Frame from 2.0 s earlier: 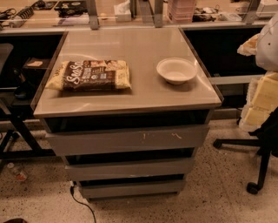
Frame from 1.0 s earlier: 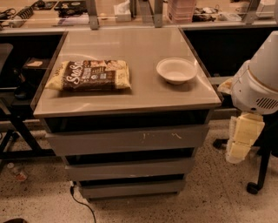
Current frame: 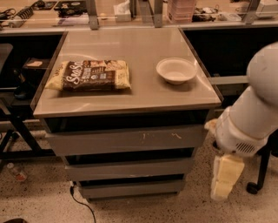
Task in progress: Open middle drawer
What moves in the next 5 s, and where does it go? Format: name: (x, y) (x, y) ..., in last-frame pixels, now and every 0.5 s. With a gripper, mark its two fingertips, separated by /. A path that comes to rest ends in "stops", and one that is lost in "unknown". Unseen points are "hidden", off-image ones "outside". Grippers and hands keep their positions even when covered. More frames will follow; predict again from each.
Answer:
robot gripper: (205, 126)/(218, 198) (194, 155)/(203, 220) (189, 163)/(197, 221) (185, 165)/(192, 221) (180, 164)/(181, 216) (174, 164)/(170, 212) (172, 163)/(166, 209) (169, 159)/(163, 202) (167, 156)/(161, 198) (167, 156)/(160, 195) (167, 156)/(159, 193)

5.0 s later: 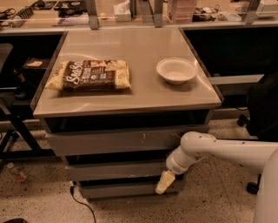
gray drawer: (129, 166) (130, 166) (130, 169) (131, 175) (131, 176) (131, 176) (131, 176) (131, 177) (131, 177) (131, 179) (131, 181)
robot gripper: (167, 156)/(159, 193) (167, 158)/(160, 194) (169, 163)/(161, 199) (180, 173)/(172, 213) (184, 176)/(176, 220) (179, 173)/(171, 215) (170, 168)/(161, 206) (168, 171)/(159, 208) (170, 176)/(161, 210) (166, 192)/(163, 204) (166, 195)/(165, 202)

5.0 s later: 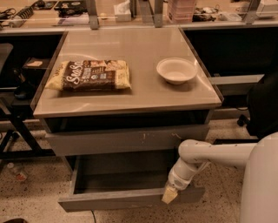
gray drawer: (131, 181) (131, 181) (131, 182) (131, 184) (131, 186) (132, 188) (132, 189) (132, 191) (132, 193) (132, 195) (133, 197)
robot gripper: (166, 195)/(165, 202) (167, 195)/(166, 202) (167, 197)/(166, 204) (168, 201)/(167, 208) (169, 204)/(168, 211) (170, 206)/(169, 213) (171, 210)/(170, 217) (172, 213)/(171, 220) (172, 217)/(172, 221) (173, 220)/(173, 221) (175, 221)/(174, 221)

